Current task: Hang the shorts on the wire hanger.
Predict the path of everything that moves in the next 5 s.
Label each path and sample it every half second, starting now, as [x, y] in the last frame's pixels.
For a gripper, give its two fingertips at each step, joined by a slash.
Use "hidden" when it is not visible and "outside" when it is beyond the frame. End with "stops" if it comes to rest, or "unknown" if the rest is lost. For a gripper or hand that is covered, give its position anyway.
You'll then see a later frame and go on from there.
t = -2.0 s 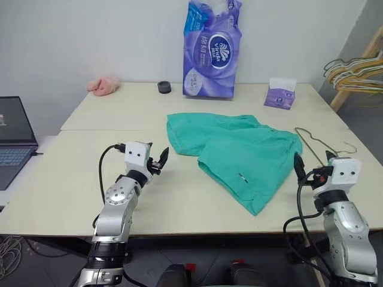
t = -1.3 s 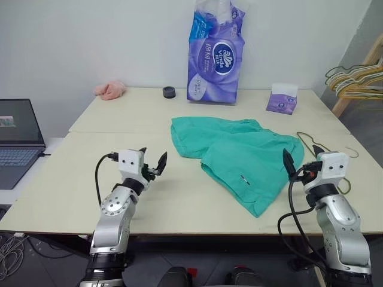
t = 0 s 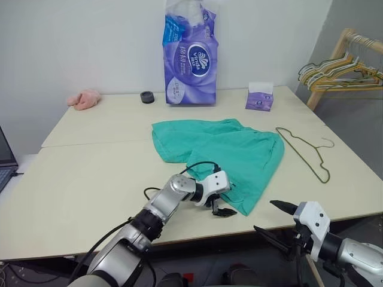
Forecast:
green shorts: [223, 156] [215, 155] [206, 151] [202, 146] [201, 145] [199, 150] [200, 166] [201, 181] [203, 191] [210, 191] [207, 191]
olive wire hanger: [308, 151] [299, 149] [292, 146] [297, 146] [304, 148] [304, 149] [306, 149] [308, 150] [310, 150] [318, 153] [314, 150]
left gripper: [232, 188]/[238, 213] [237, 189]/[239, 207] [224, 185]/[225, 188] [189, 163]/[189, 168] [179, 161]/[179, 166] [173, 170]/[173, 175] [169, 196]/[168, 201] [166, 221]/[164, 227] [166, 227]/[161, 250] [183, 175]/[188, 196] [223, 159]/[233, 184]
right gripper: [253, 225]/[269, 202] [259, 221]/[276, 198] [261, 203]/[277, 179] [263, 179]/[271, 157] [254, 166]/[257, 151] [249, 166]/[251, 161] [256, 183]/[257, 179] [262, 200]/[263, 197] [265, 218]/[261, 206] [274, 174]/[285, 152] [323, 166]/[335, 151]

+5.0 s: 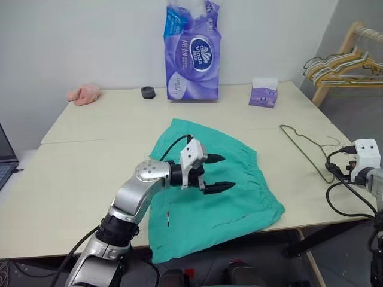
olive wire hanger: [314, 150] [305, 149] [297, 148] [278, 141] [244, 141] [210, 142] [206, 148] [205, 150] [210, 159] [217, 167] [219, 172]
left gripper: [226, 158]/[236, 184] [216, 146]/[227, 168] [206, 134]/[219, 153] [186, 117]/[202, 131] [182, 138]/[193, 154] [179, 159]/[184, 176] [184, 170]/[185, 175] [185, 173]/[185, 176] [187, 177]/[187, 180] [193, 179]/[193, 182] [194, 180]/[194, 183]
right gripper: [326, 166]/[339, 151] [322, 168]/[331, 157] [318, 169]/[323, 163] [310, 156]/[311, 152] [281, 148]/[282, 144] [253, 139]/[253, 136] [249, 142]/[250, 139] [248, 158]/[251, 144] [260, 175]/[268, 149] [251, 191]/[256, 164] [248, 190]/[250, 182]

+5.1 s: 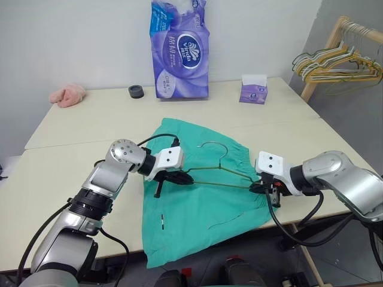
green shorts: [202, 194] [202, 194] [202, 194] [202, 194] [201, 194] [200, 194] [199, 194] [198, 194] [197, 193] [199, 190] [197, 184]
olive wire hanger: [219, 173] [228, 171] [250, 167] [293, 173] [287, 173] [278, 178] [278, 177] [275, 173] [266, 169] [254, 158] [245, 143]
left gripper: [194, 180]/[194, 183] [192, 167]/[193, 172] [183, 133]/[189, 143] [187, 161]/[190, 173] [189, 169]/[191, 181] [186, 169]/[189, 181] [186, 169]/[188, 181] [185, 169]/[187, 181] [184, 167]/[186, 179] [183, 159]/[186, 171] [182, 132]/[189, 145]
right gripper: [248, 190]/[250, 186] [256, 192]/[258, 188] [275, 197]/[276, 194] [307, 210]/[308, 207] [300, 211]/[302, 209] [294, 214]/[296, 211] [299, 212]/[300, 209] [297, 209]/[299, 206] [290, 200]/[291, 197] [270, 191]/[271, 189] [256, 174]/[257, 172]

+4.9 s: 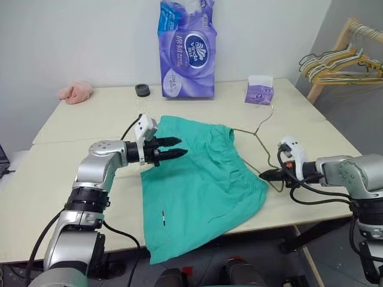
green shorts: [199, 185] [192, 181] [188, 186] [186, 188] [186, 189] [186, 189] [186, 188] [188, 188] [193, 189] [199, 189] [202, 189]
olive wire hanger: [249, 145] [227, 135] [215, 147] [211, 152] [208, 154] [208, 151] [209, 143] [208, 141] [205, 142] [202, 149] [199, 155]
left gripper: [182, 141]/[188, 151] [184, 100]/[193, 122] [187, 124]/[185, 148] [185, 145]/[183, 161] [182, 158]/[184, 162] [181, 159]/[183, 163] [180, 155]/[182, 159] [180, 154]/[181, 158] [177, 157]/[178, 160] [174, 163]/[175, 166] [172, 168]/[173, 171]
right gripper: [259, 176]/[260, 174] [247, 166]/[248, 163] [244, 173]/[245, 170] [242, 173]/[244, 170] [245, 172]/[246, 167] [256, 179]/[263, 168] [248, 184]/[263, 176] [240, 185]/[252, 181] [253, 183]/[255, 179] [262, 177]/[263, 174] [265, 171]/[265, 168]

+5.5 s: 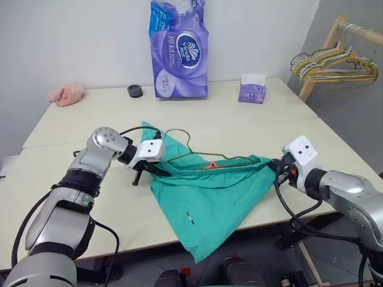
green shorts: [206, 189] [207, 189] [207, 188] [206, 187] [211, 188] [216, 189] [217, 191] [217, 192] stops
olive wire hanger: [196, 160] [200, 161] [202, 160] [204, 159] [208, 161] [212, 163] [215, 165] [216, 165] [217, 162] [221, 165] [223, 165]
left gripper: [171, 172]/[172, 176] [174, 170]/[175, 173] [175, 166]/[176, 170] [178, 163]/[179, 167] [182, 164]/[183, 167] [186, 164]/[187, 168] [189, 165]/[190, 169] [191, 165]/[192, 170] [191, 158]/[192, 169] [177, 154]/[177, 167] [180, 160]/[181, 165]
right gripper: [267, 165]/[268, 161] [264, 165]/[265, 161] [258, 165]/[259, 161] [248, 162]/[250, 158] [252, 169]/[257, 155] [256, 177]/[265, 152] [250, 181]/[257, 165] [246, 178]/[248, 174] [249, 180]/[250, 176] [252, 183]/[254, 180] [254, 185]/[256, 181]

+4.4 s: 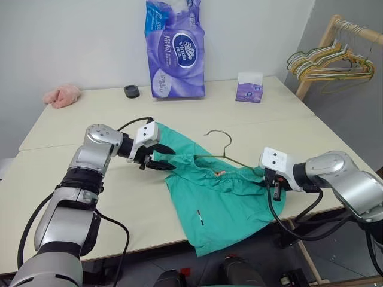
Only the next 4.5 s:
green shorts: [219, 191] [219, 193] [220, 194] [220, 193] [227, 191] [272, 184] [348, 152] [353, 152] [357, 152] [359, 154]
olive wire hanger: [221, 165] [223, 165] [225, 165] [226, 163] [244, 155] [304, 148] hidden hidden hidden hidden
left gripper: [176, 153]/[177, 168] [179, 159]/[180, 165] [179, 161]/[181, 164] [178, 155]/[180, 161] [187, 135]/[193, 150] [250, 134]/[257, 154] [311, 118]/[319, 145] [329, 110]/[337, 139] [348, 101]/[356, 133] [355, 96]/[364, 129]
right gripper: [251, 183]/[253, 179] [254, 185]/[255, 181] [256, 187]/[257, 184] [257, 187]/[258, 184] [266, 188]/[267, 185] [305, 191]/[306, 188] outside outside outside outside

